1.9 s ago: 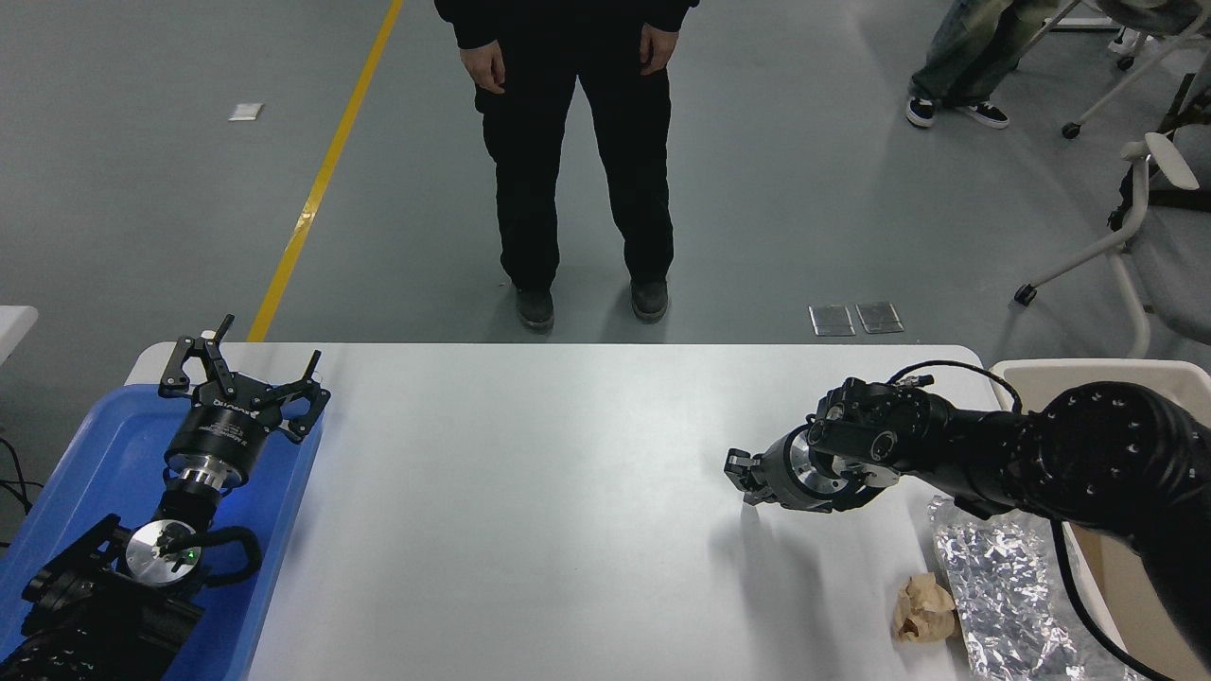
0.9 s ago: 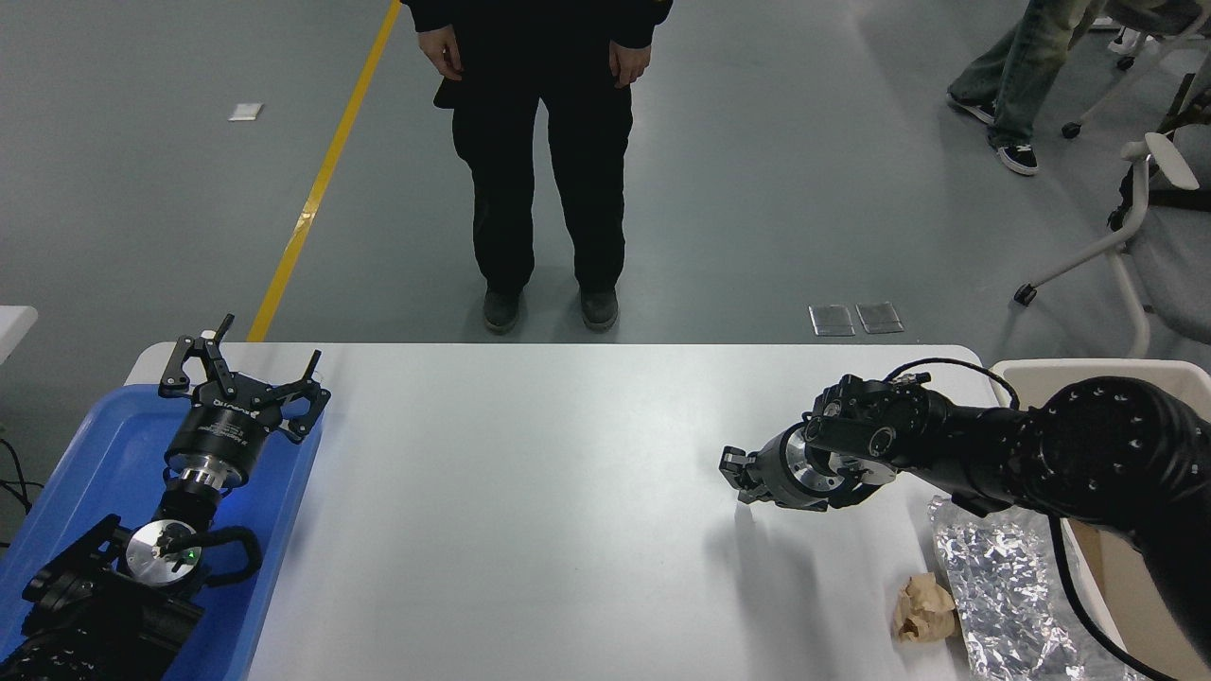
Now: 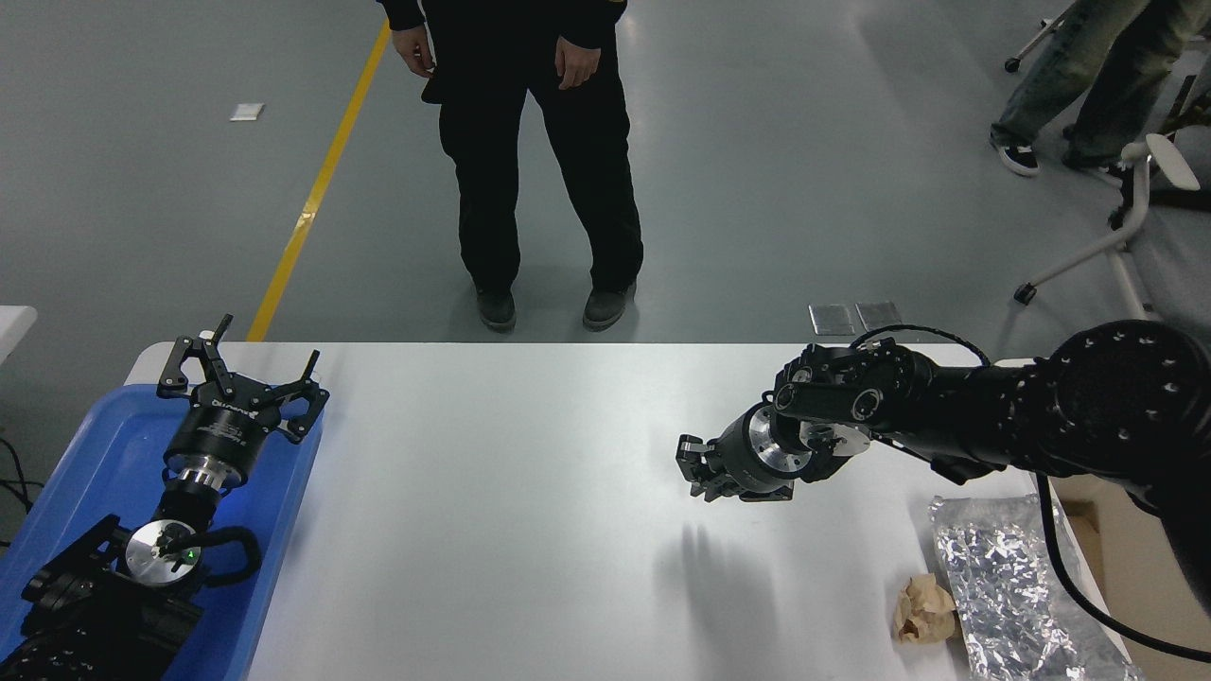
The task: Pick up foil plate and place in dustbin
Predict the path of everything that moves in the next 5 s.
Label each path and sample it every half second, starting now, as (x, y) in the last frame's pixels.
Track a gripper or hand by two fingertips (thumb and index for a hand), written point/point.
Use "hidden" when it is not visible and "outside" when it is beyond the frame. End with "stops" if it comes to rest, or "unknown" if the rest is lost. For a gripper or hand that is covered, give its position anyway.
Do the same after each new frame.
silver foil plate: (1022, 594) (1022, 594) (1022, 594) (1022, 594) (1022, 594) (1022, 594) (1022, 594) (1022, 594) (1021, 594) (1013, 585) (1005, 553)
crumpled brown paper: (923, 609) (923, 609) (923, 609) (923, 609) (923, 609) (923, 609) (923, 609) (923, 609) (922, 609) (907, 606) (889, 595)
right gripper: (693, 490)/(710, 498) (715, 460)/(801, 479) (794, 381)/(900, 395) (892, 308)/(1017, 323) (1019, 357)/(1152, 387) (1083, 480)/(1203, 509) (1067, 543)/(1105, 562) (1021, 563)/(1032, 578) (1009, 562)/(1017, 576) (1013, 561)/(1018, 575) (1015, 540)/(1019, 554)
human hand on the left: (430, 62)/(430, 78) (431, 59)/(430, 72) (431, 63)/(433, 78) (410, 70)/(412, 85) (390, 73)/(390, 89) (412, 77)/(412, 92) (511, 88)/(508, 102) (661, 70)/(653, 85) (703, 77)/(694, 92) (676, 136)/(667, 151) (639, 170)/(633, 187)
human hand on the right: (558, 72)/(560, 89) (549, 79)/(551, 96) (560, 76)/(562, 93) (563, 68)/(565, 84) (551, 63)/(554, 78) (570, 52)/(572, 67) (662, 34)/(662, 48) outside outside (749, 52)/(746, 64) (804, 111)/(797, 130)

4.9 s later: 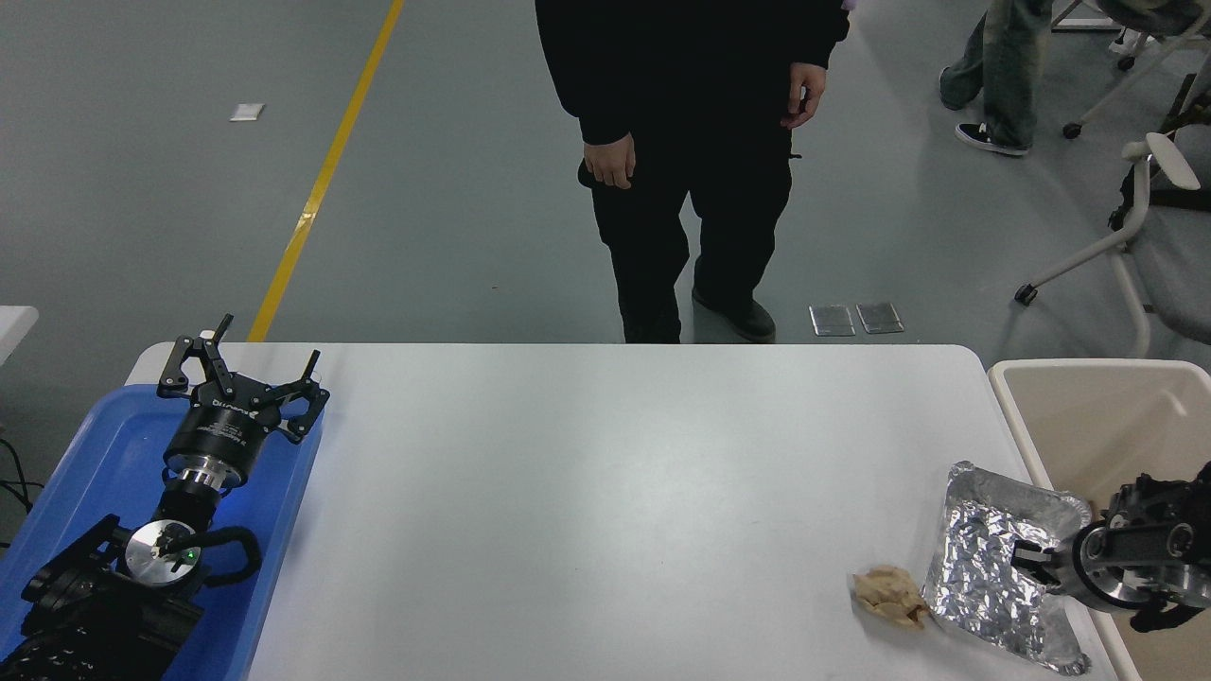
silver foil plate: (1009, 566) (990, 502) (973, 430) (988, 348) (1085, 349) (1166, 420) (1198, 467) (1201, 495) (1175, 530) hidden hidden
right gripper: (1014, 552)/(1018, 566) (1018, 489)/(1023, 507) (1021, 420)/(1026, 440) (1041, 347)/(1045, 361) (1120, 342)/(1122, 356) outside outside outside outside outside (1094, 435)/(1170, 480)
human hand on the left: (632, 170)/(626, 187) (668, 168)/(661, 185) (696, 167)/(689, 184) (691, 166)/(686, 183) (679, 159)/(675, 174) outside outside outside outside outside outside
human hand on the right: (793, 108)/(785, 127) (852, 126)/(844, 142) (899, 143)/(891, 158) (898, 152)/(891, 167) (897, 146)/(889, 161) outside outside outside outside outside outside

